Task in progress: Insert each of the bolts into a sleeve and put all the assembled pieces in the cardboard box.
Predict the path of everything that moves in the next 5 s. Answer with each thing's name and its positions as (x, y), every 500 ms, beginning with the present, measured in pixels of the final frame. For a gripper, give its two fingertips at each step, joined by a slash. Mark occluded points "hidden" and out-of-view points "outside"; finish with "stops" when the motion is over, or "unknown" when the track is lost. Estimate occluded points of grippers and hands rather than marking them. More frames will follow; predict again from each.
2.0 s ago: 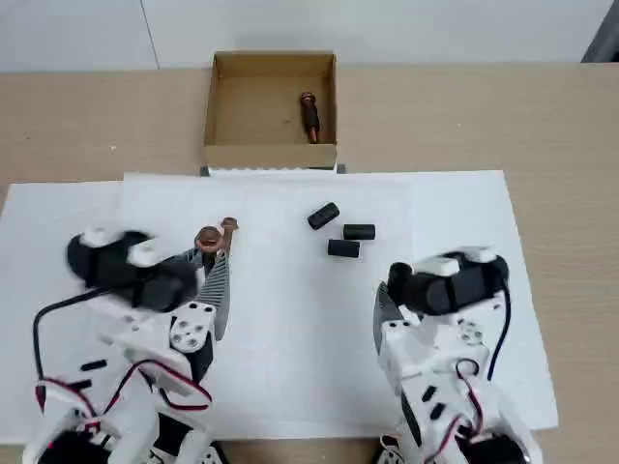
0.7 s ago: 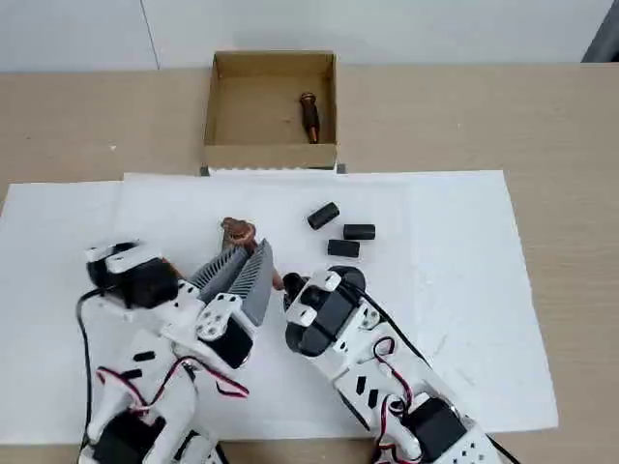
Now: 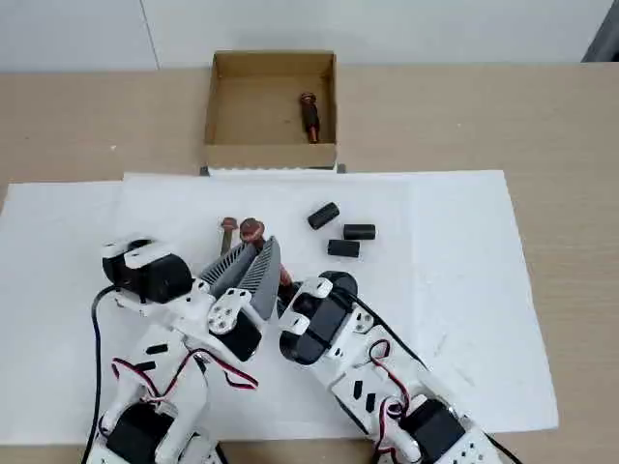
copper bolt: (267, 254) (267, 254) (270, 257) (280, 271) (284, 289) (303, 283) (332, 273) (338, 226) (324, 155) (311, 110) hidden
black sleeve: (291, 295) (295, 290) (296, 289) (299, 287) hidden (311, 281) (332, 274) (338, 227) (324, 157) (313, 105) hidden
left gripper: (251, 241)/(274, 236) (251, 241)/(274, 236) (254, 244)/(276, 239) (267, 258)/(287, 254) (270, 275)/(292, 274) (249, 265)/(298, 275) (203, 256)/(233, 263) (177, 253)/(189, 254) stops
right gripper: (279, 301)/(301, 284) (282, 297)/(306, 280) (284, 296)/(307, 279) (287, 295)/(309, 278) (281, 297)/(304, 279) (295, 289)/(318, 273) (321, 278)/(345, 265) (327, 232)/(351, 222) (316, 165)/(339, 155) (303, 115)/(325, 104) (286, 115)/(307, 102)

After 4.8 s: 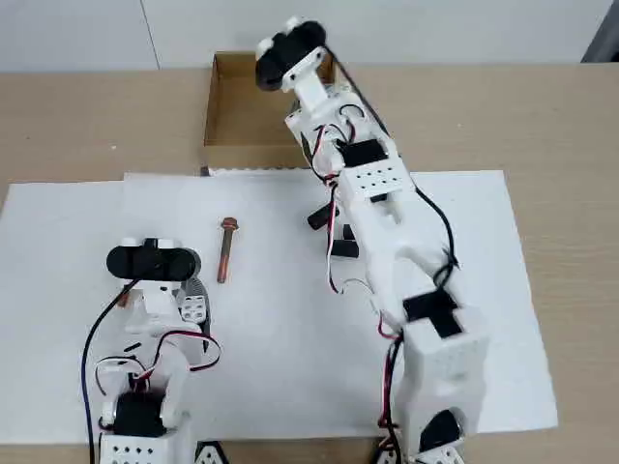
right gripper: (292, 108)/(311, 97) (277, 125)/(300, 109) (282, 140)/(309, 121) (302, 181)/(330, 163) (309, 213)/(336, 193) (325, 254)/(346, 228) (330, 264)/(348, 237) (332, 265)/(348, 237) (333, 264)/(348, 237) (335, 261)/(347, 236) (337, 259)/(347, 239)

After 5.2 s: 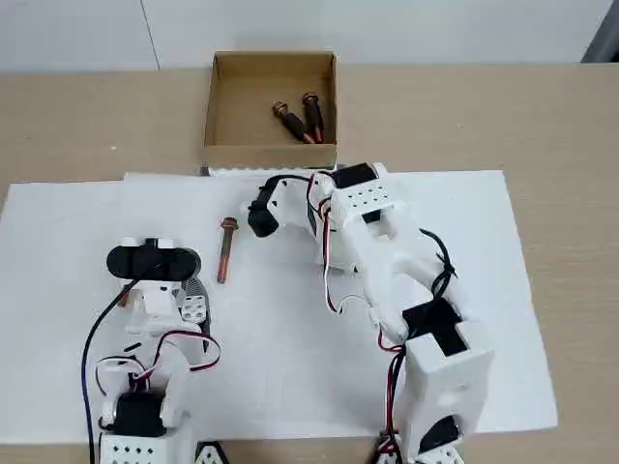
copper bolt: (226, 249) (226, 249) (226, 249) (226, 249) (226, 249) (226, 249) (226, 249) (226, 249) (226, 249) (226, 249) (230, 235)
left gripper: (178, 253)/(192, 253) (178, 253)/(192, 253) (178, 253)/(192, 253) (163, 250)/(176, 250) (156, 233)/(169, 233) (166, 220)/(186, 221) (186, 217)/(215, 220) (203, 233)/(228, 235) (211, 235)/(234, 239) (217, 239)/(236, 243) (226, 224)/(243, 229)
right gripper: (338, 257)/(347, 239) (340, 221)/(358, 206) (443, 215)/(468, 215) (451, 270)/(481, 273) (452, 293)/(484, 296) (452, 293)/(483, 297) (452, 293)/(483, 297) (451, 293)/(482, 296) (450, 292)/(481, 296) (451, 290)/(482, 293) (454, 282)/(485, 287)

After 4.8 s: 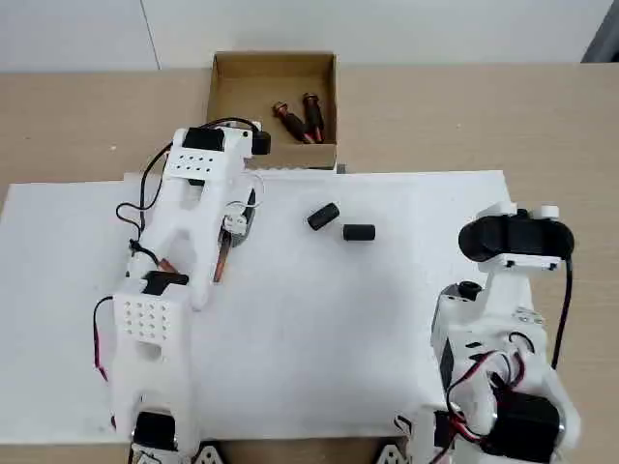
copper bolt: (224, 249) (239, 214) (221, 204) (207, 224) (211, 234) (216, 243) (248, 248) (273, 249) (283, 253) (289, 257) (289, 256)
black sleeve: (469, 294) (472, 285) (470, 285) (471, 286) (423, 287) (374, 289) (330, 287) (310, 287) (309, 285) (314, 279) (316, 276)
left gripper: (221, 240)/(236, 245) (235, 201)/(252, 205) (218, 188)/(237, 192) (198, 218)/(221, 223) (197, 225)/(220, 225) (197, 232)/(219, 227) (225, 237)/(248, 229) (248, 237)/(273, 229) (260, 240)/(284, 234) (267, 243)/(290, 237) (266, 243)/(289, 237)
right gripper: (453, 286)/(484, 290) (456, 276)/(486, 281) (455, 277)/(486, 281) (456, 277)/(486, 281) (409, 284)/(437, 281) (363, 291)/(388, 281) (319, 290)/(342, 274) (299, 290)/(321, 272) (298, 288)/(319, 269) (303, 281)/(323, 261) (304, 279)/(324, 259)

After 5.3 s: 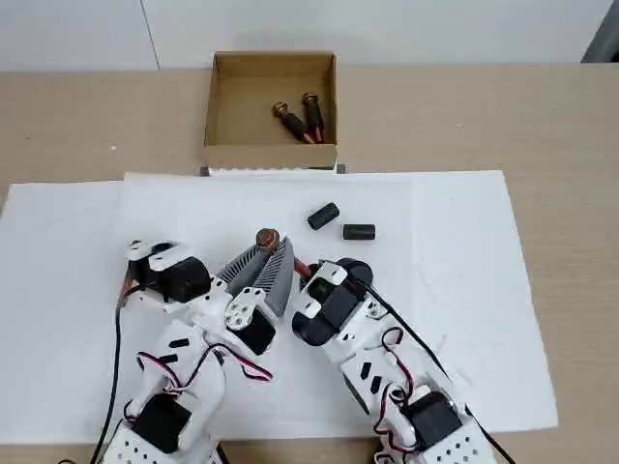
copper bolt: (287, 255) (287, 254) (289, 255) (299, 274) (303, 282) (313, 285) (327, 280) (370, 263) (396, 250) (392, 198) (368, 115)
black sleeve: (314, 277) (314, 277) (311, 281) hidden hidden hidden hidden (371, 266) (396, 253) (392, 198) (368, 114)
left gripper: (264, 243)/(287, 237) (264, 242)/(287, 235) (266, 242)/(289, 235) (278, 260)/(301, 256) (282, 268)/(306, 266) (282, 256)/(315, 268) (233, 230)/(247, 232) (205, 238)/(215, 239) (209, 258)/(222, 258) stops
right gripper: (303, 280)/(323, 260) (303, 280)/(323, 260) (299, 282)/(317, 261) (296, 283)/(315, 262) (295, 284)/(312, 264) (298, 283)/(315, 262) (313, 277)/(332, 258) (355, 259)/(381, 251) (376, 235)/(407, 236) (373, 185)/(404, 186) (341, 110)/(369, 106)

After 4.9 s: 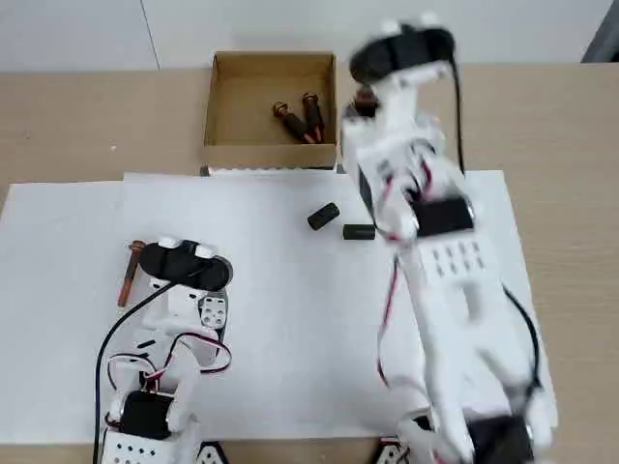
copper bolt: (368, 115) hidden hidden (257, 131) (236, 135) stops
black sleeve: (368, 114) hidden hidden (258, 134) (239, 139) stops
right gripper: (350, 109)/(379, 107) (304, 111)/(327, 101) (274, 114)/(293, 99) (276, 116)/(305, 92) (292, 116)/(319, 95) (321, 119)/(349, 99) (343, 210)/(368, 188) (350, 242)/(369, 216) (352, 246)/(367, 220) stops

